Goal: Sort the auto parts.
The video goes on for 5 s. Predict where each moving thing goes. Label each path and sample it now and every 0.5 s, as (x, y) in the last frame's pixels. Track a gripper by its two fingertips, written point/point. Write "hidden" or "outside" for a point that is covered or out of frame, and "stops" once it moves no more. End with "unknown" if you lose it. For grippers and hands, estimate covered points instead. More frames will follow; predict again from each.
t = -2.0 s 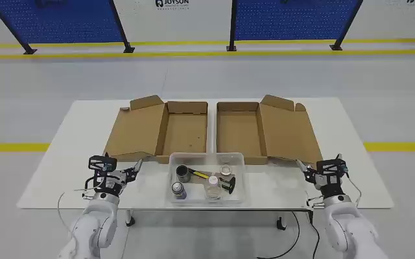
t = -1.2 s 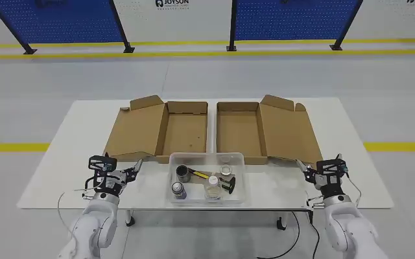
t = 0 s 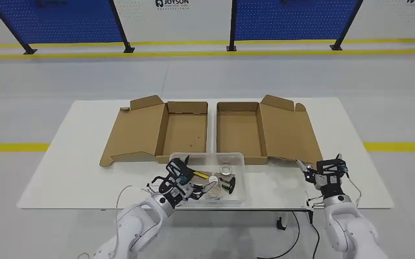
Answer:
clear plastic water bottle: (213, 189) (213, 189) (214, 188) (216, 186) (217, 183) (216, 180) (211, 176) (199, 150) (190, 131) (186, 128) (182, 128)
robot's left gripper: (186, 154)/(217, 185) (200, 161)/(227, 192) (205, 169)/(231, 199) (207, 170)/(231, 196) (213, 172)/(228, 188) (210, 160)/(225, 175) (206, 160)/(221, 178) (191, 133)/(209, 146) (180, 115)/(200, 123) (179, 114)/(199, 122) (171, 111)/(191, 115)

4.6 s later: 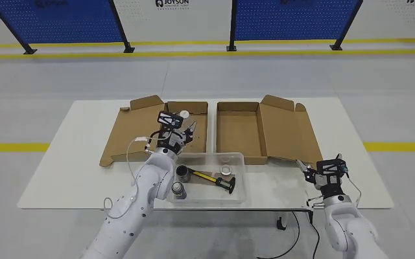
clear plastic water bottle: (185, 128) (181, 128) (177, 128) (173, 130) stops
robot's left gripper: (175, 115)/(195, 122) (172, 112)/(192, 115) (168, 116)/(186, 118) (164, 120)/(182, 122) (156, 120)/(188, 123) (142, 114)/(180, 117) (158, 130)/(191, 151) (169, 142)/(196, 170) (172, 142)/(197, 172) (177, 141)/(196, 172) (181, 151)/(191, 169)

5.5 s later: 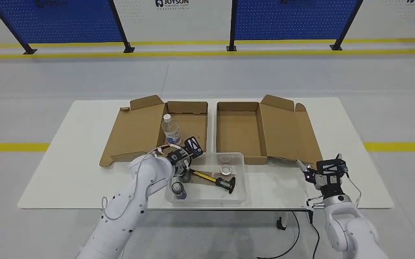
dark cylindrical cup: (184, 174) (184, 174) (184, 175) (188, 178) (188, 178) (189, 178) (189, 177) (189, 175) (199, 175) (197, 170) (186, 150)
robot's left gripper: (180, 153)/(189, 168) (177, 154)/(185, 170) (178, 155)/(186, 174) (185, 161)/(193, 183) (184, 164)/(191, 182) (187, 166)/(192, 181) (188, 169)/(193, 181) (191, 171)/(191, 171) (200, 169)/(200, 170) (197, 172)/(197, 173) (179, 139)/(180, 139)

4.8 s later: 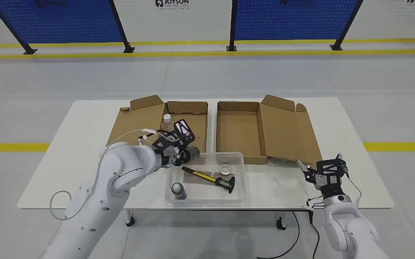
dark cylindrical cup: (190, 154) (181, 143) (174, 142) (171, 146) stops
robot's left gripper: (186, 149)/(187, 150) (175, 136)/(176, 136) (171, 139)/(172, 139) (168, 143)/(169, 143) (169, 143)/(171, 144) (165, 136)/(174, 143) (169, 139)/(179, 149) (181, 165)/(189, 181) (180, 171)/(187, 189) (175, 172)/(182, 196) (175, 175)/(181, 196)

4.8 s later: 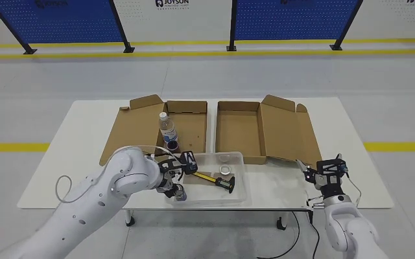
small purple spray can: (179, 192) (179, 192) (178, 192) (178, 192) (178, 192) (178, 192) (178, 192) (179, 191) (187, 187) (190, 184) (194, 166)
robot's left gripper: (174, 174)/(180, 196) (177, 177)/(182, 197) (177, 178)/(182, 196) (177, 179)/(182, 198) (179, 181)/(184, 200) (178, 182)/(183, 200) (177, 184)/(181, 199) (178, 180)/(182, 195) (187, 175)/(191, 191) (188, 175)/(191, 192) (192, 152)/(198, 169)

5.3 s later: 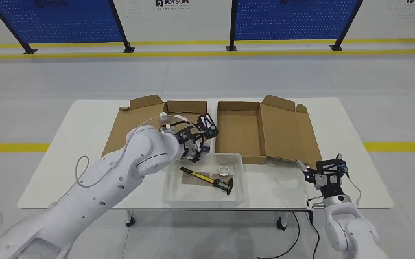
small purple spray can: (200, 148) (198, 141) (195, 142) stops
robot's left gripper: (197, 138)/(204, 154) (196, 133)/(204, 146) (193, 133)/(200, 146) (191, 136)/(199, 148) (191, 136)/(199, 148) (192, 133)/(200, 147) (190, 124)/(204, 146) (183, 108)/(206, 135) (140, 114)/(177, 134) (86, 142)/(132, 144) (78, 149)/(125, 149)

